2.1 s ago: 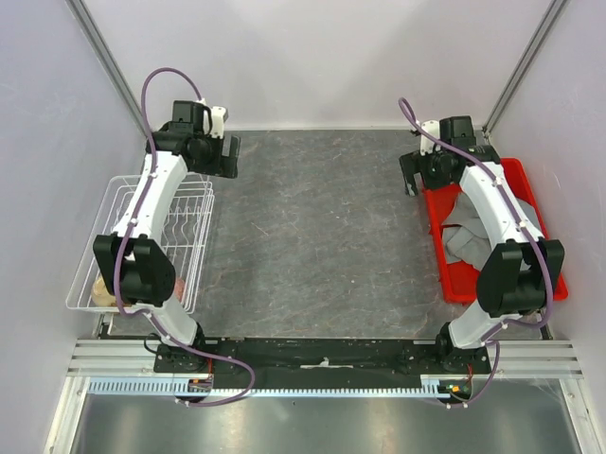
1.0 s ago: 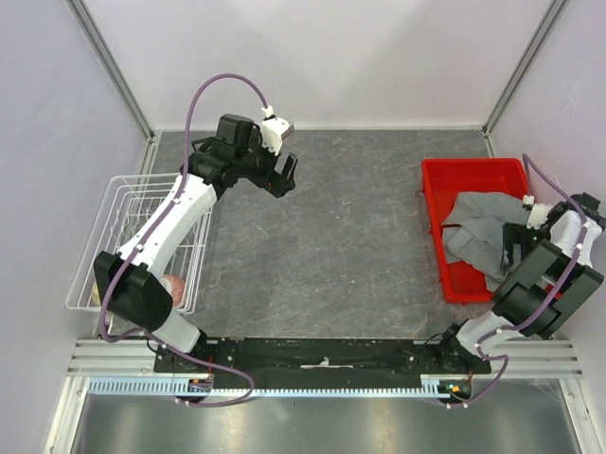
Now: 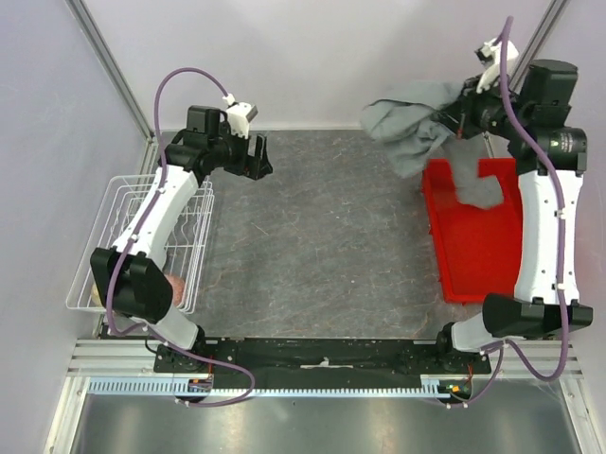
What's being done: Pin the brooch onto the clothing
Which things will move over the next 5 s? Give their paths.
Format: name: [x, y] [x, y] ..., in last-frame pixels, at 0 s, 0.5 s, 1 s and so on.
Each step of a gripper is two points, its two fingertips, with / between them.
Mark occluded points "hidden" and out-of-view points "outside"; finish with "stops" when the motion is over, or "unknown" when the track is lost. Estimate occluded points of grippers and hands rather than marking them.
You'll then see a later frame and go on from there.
grey button-up shirt: [435, 137] [335, 218] [331, 229] stops
robot's left gripper: [249, 161]/[272, 169] [247, 178]/[267, 194] [270, 208]/[282, 229] [270, 206]/[282, 226] [265, 216]/[275, 236] [216, 174]/[236, 181] [193, 173]/[214, 173] [193, 174]/[214, 174] stops
robot's right gripper: [436, 114]/[436, 114] [358, 203]/[377, 184] [377, 224]/[397, 207] [380, 232]/[395, 219] [368, 220]/[385, 201] [295, 225]/[307, 202] [274, 237]/[282, 220] [282, 223]/[282, 223] [302, 183]/[307, 177] [273, 241]/[280, 222] [283, 231]/[285, 225]

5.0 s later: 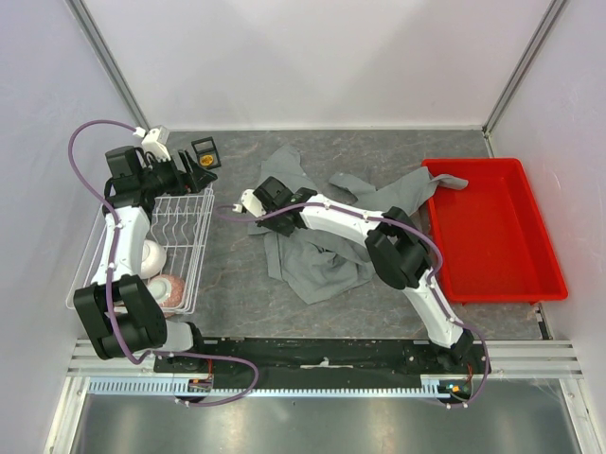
grey button-up shirt: [332, 227] [342, 221] [362, 218] [367, 220] [367, 220] [365, 215] [343, 213] [344, 228] stops
robot's left gripper: [196, 177]/[215, 175] [198, 180]/[216, 178] [229, 194]/[242, 205] [224, 193]/[241, 199] [218, 193]/[237, 197] [211, 192]/[231, 194] [212, 175]/[231, 180] [275, 231]/[281, 252] [318, 260]/[315, 280] [341, 263]/[338, 276] [348, 261]/[345, 273]
robot's right gripper: [283, 229]/[284, 225] [294, 199]/[294, 199] [364, 208]/[369, 205] [338, 214]/[359, 196] [329, 278]/[346, 260] [309, 255]/[309, 255] [348, 205]/[348, 205] [390, 214]/[390, 214] [390, 203]/[390, 203] stops

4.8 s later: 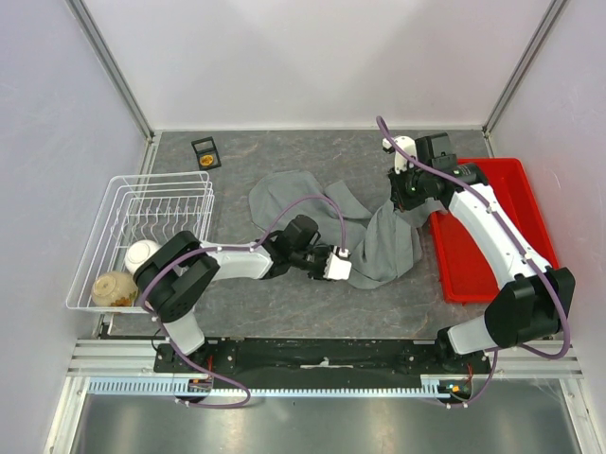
grey button-up shirt: [345, 225] [345, 225] [345, 225] [350, 221] [341, 171] [353, 180] [331, 253] [320, 280] [320, 280] [323, 278] [326, 276]
robot's left gripper: [346, 264]/[343, 276] [350, 258]/[346, 270] [346, 267]/[343, 277] [333, 258]/[333, 258] [305, 130]/[305, 130] [288, 166]/[288, 166] [267, 197]/[275, 198] [259, 197]/[271, 204] [267, 204]/[278, 208] [276, 213]/[282, 226] [303, 222]/[304, 242]
robot's right gripper: [391, 205]/[391, 205] [390, 207]/[390, 207] [391, 206]/[391, 206] [397, 200]/[397, 200] [419, 83]/[419, 83] [439, 54]/[439, 54] [343, 183]/[364, 173] [361, 222]/[378, 210] [339, 236]/[351, 226] [361, 210]/[361, 210] [380, 199]/[380, 199]

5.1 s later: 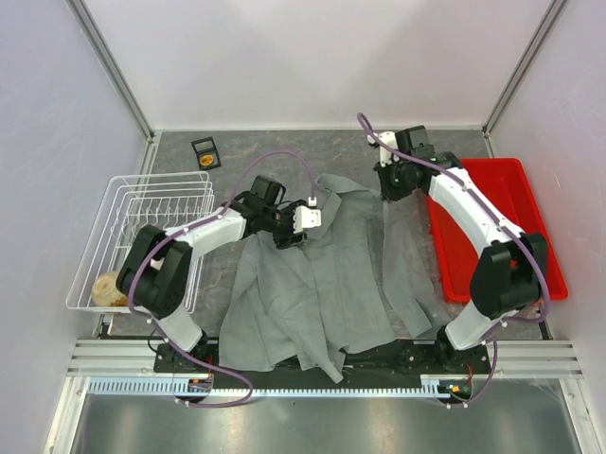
grey button-up shirt: [327, 275] [327, 273] [329, 264] [329, 264] [329, 264] [329, 262] [330, 258] [338, 256] [339, 245] stops
robot's left gripper: [303, 224]/[303, 243] [310, 216]/[310, 216] [292, 156]/[292, 156] [269, 161]/[284, 164] [277, 163]/[291, 167] [284, 166]/[296, 169] [317, 183]/[328, 187] [329, 207]/[341, 210] [337, 192]/[347, 194] [334, 187]/[344, 188] [333, 187]/[344, 188]
robot's right gripper: [382, 198]/[382, 198] [399, 192]/[399, 192] [393, 169]/[406, 165] [383, 217]/[402, 205] [385, 263]/[400, 250] [399, 261]/[399, 261] [432, 165]/[432, 165] [491, 171]/[491, 171] [503, 181]/[503, 181] [501, 185]/[528, 178] [454, 234]/[474, 232]

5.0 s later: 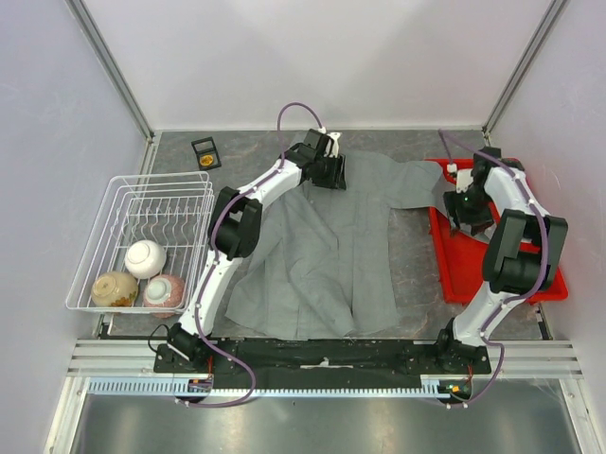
robot's left gripper: [333, 187]/[344, 188] [332, 187]/[343, 188] [331, 186]/[341, 187] [329, 185]/[340, 186] [329, 185]/[340, 186] [329, 185]/[340, 186] [330, 185]/[339, 186] [331, 183]/[346, 184] [299, 196]/[312, 211] [329, 288]/[321, 315] [334, 300]/[333, 302]
robot's right gripper: [452, 236]/[472, 234] [451, 230]/[469, 230] [478, 220]/[478, 220] [452, 221]/[471, 219] [452, 227]/[457, 227] [482, 217]/[482, 217] [527, 217]/[527, 217] [503, 191]/[535, 189] [409, 199]/[434, 193] [364, 253]/[379, 247] [359, 253]/[372, 248]

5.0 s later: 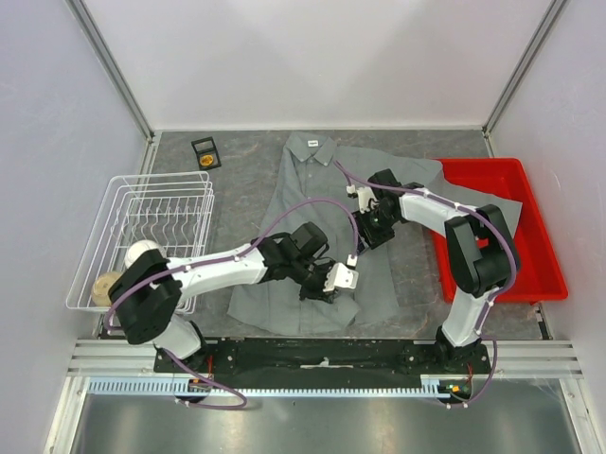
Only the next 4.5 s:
grey button-up shirt: [340, 237] [355, 236] [351, 234] [346, 234] [344, 236] [343, 236] [343, 236] [342, 236] [341, 236] [332, 238]
robot's left gripper: [333, 300]/[333, 300] [267, 233]/[267, 233] [179, 201]/[179, 201] [160, 181]/[160, 181] [150, 206]/[155, 231] [149, 215]/[164, 236] [160, 233]/[174, 245] [148, 216]/[148, 216] [129, 221]/[139, 229] [137, 193]/[158, 204]
robot's right gripper: [360, 253]/[372, 247] [389, 249]/[401, 242] [394, 254]/[406, 247] [394, 255]/[406, 248] [393, 258]/[407, 250] [385, 264]/[399, 256] [384, 266]/[398, 258] [372, 263]/[383, 254] [320, 285]/[326, 277] [284, 295]/[288, 288]

